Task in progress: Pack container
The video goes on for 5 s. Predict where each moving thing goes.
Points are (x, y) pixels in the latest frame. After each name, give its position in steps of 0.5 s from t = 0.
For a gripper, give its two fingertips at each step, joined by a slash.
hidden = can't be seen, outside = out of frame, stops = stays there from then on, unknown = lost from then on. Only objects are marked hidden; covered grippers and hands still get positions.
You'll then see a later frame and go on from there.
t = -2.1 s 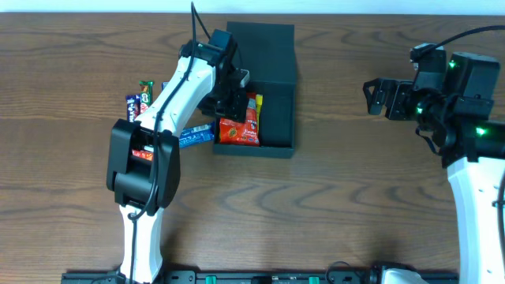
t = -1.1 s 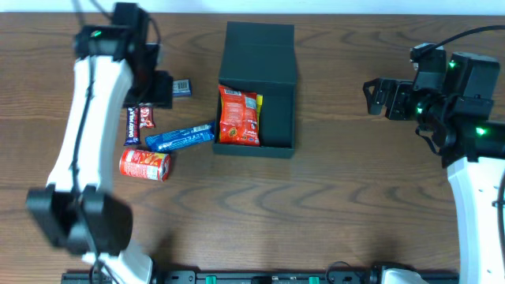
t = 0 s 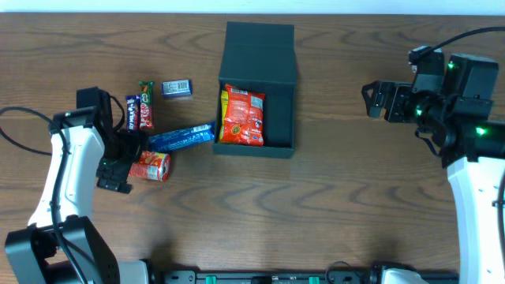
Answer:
small red can: (144, 165) (144, 166) (144, 167) (146, 157) (150, 137) (154, 116) (237, 89) (271, 108) (277, 118) (277, 129) (277, 129)
robot's left gripper: (131, 187)/(145, 152) (148, 177)/(161, 142) (150, 185)/(163, 153) (151, 179)/(159, 159) (146, 176)/(159, 160) (146, 127)/(163, 114) (231, 96)/(252, 94) (263, 115)/(282, 117) (264, 123)/(291, 126) (265, 114)/(292, 118) (188, 84)/(192, 83)
robot's right gripper: (364, 89)/(404, 92) (362, 91)/(402, 94) (362, 91)/(401, 94) (362, 91)/(401, 94) (362, 91)/(402, 94) (364, 90)/(403, 93) (377, 89)/(416, 95) (376, 97)/(414, 104) stops

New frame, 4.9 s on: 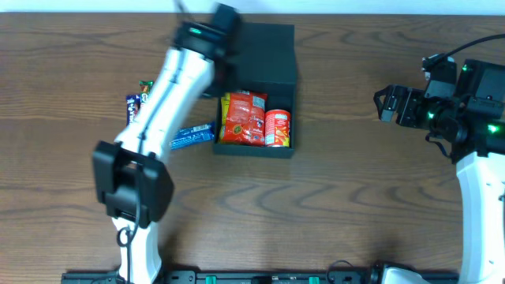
small blue box with barcode: hidden (177, 88) (177, 88) (177, 88) (177, 88) (177, 88) hidden hidden hidden hidden (276, 102)
robot's left gripper: (219, 93)/(221, 93) (155, 82)/(191, 74) (160, 88)/(194, 84) (159, 92)/(191, 88) (162, 89)/(193, 85) (164, 94)/(194, 90) (166, 96)/(191, 93) (184, 61)/(212, 59) (260, 86)/(289, 88) (263, 95)/(291, 97) (259, 94)/(294, 96)
robot's right gripper: (376, 96)/(414, 103) (376, 96)/(414, 103) (375, 99)/(413, 106) (375, 98)/(413, 106) (376, 94)/(414, 102) (376, 94)/(415, 101) (377, 94)/(415, 101) (378, 92)/(416, 101) (408, 95)/(443, 112) stops

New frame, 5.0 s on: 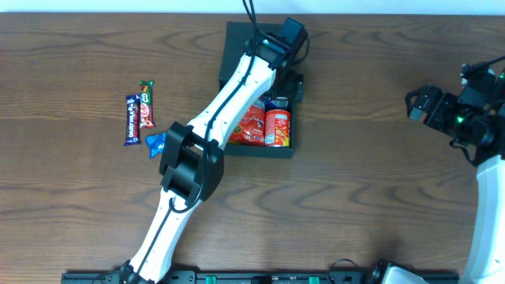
robot's left gripper: (259, 94)/(294, 96) (271, 90)/(272, 90) (262, 96)/(263, 96) (269, 95)/(269, 95) (264, 92)/(265, 92) (265, 99)/(266, 99) (270, 99)/(271, 99) (271, 99)/(272, 99) (268, 109)/(269, 109) (260, 94)/(261, 94) (250, 104)/(251, 104)

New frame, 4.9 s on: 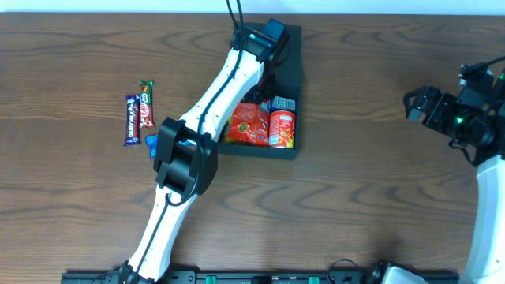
long blue cookie pack: (181, 139) (181, 139) (181, 139) (181, 139) (181, 139) (181, 139) (181, 139) (181, 139) (181, 139) (182, 134) (182, 125)
red and green KitKat bar: (147, 104) (147, 104) (147, 104) (147, 104) hidden hidden hidden (147, 104) (147, 104) (147, 103) (147, 91)
robot's left gripper: (252, 101)/(252, 101) (234, 111)/(235, 112) (229, 109)/(230, 109) (166, 68)/(167, 68) (147, 113)/(148, 113) (159, 135)/(159, 134) (181, 148)/(188, 116) (188, 154)/(194, 121) (186, 154)/(191, 122) (186, 146)/(189, 127) (184, 132)/(189, 122)

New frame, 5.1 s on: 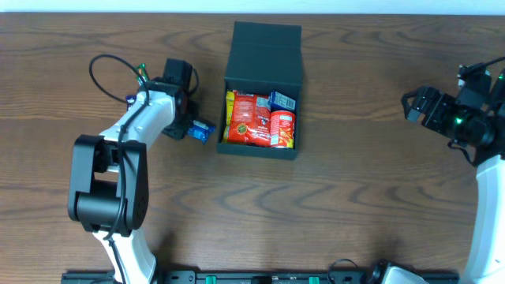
long blue cookie pack: (181, 123) (188, 73) (238, 91) (236, 110) (234, 114) stops
robot's left gripper: (181, 128)/(187, 118) (184, 76)/(196, 70) (232, 94)/(244, 98) (235, 112)/(247, 114) (231, 117)/(243, 119) (227, 114)/(244, 117) (237, 99)/(240, 100) (234, 116)/(235, 116) (234, 113)/(235, 114) (161, 87)/(164, 87) (109, 114)/(117, 111)

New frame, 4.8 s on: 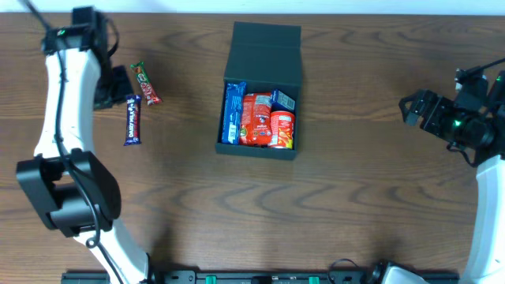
purple Dairy Milk bar: (133, 120) (133, 120) (133, 120) (132, 117) (131, 114) (130, 110) (172, 112) (214, 113) (247, 114) stops
robot's left gripper: (113, 106)/(118, 105) (113, 116)/(126, 112) (115, 124)/(138, 119) (121, 127)/(140, 123) (127, 128)/(139, 126) (127, 116)/(134, 114) (198, 88)/(205, 88) (241, 100)/(250, 100) (215, 101)/(230, 101) (151, 70)/(173, 59) (142, 88)/(161, 76)
robot's right gripper: (402, 101)/(436, 118) (402, 102)/(436, 118) (399, 101)/(433, 117) (398, 101)/(432, 117) (398, 101)/(432, 117) (400, 98)/(434, 113) (402, 92)/(436, 107) (405, 86)/(440, 101) (404, 88)/(439, 103) (402, 92)/(436, 107) (398, 102)/(431, 118)

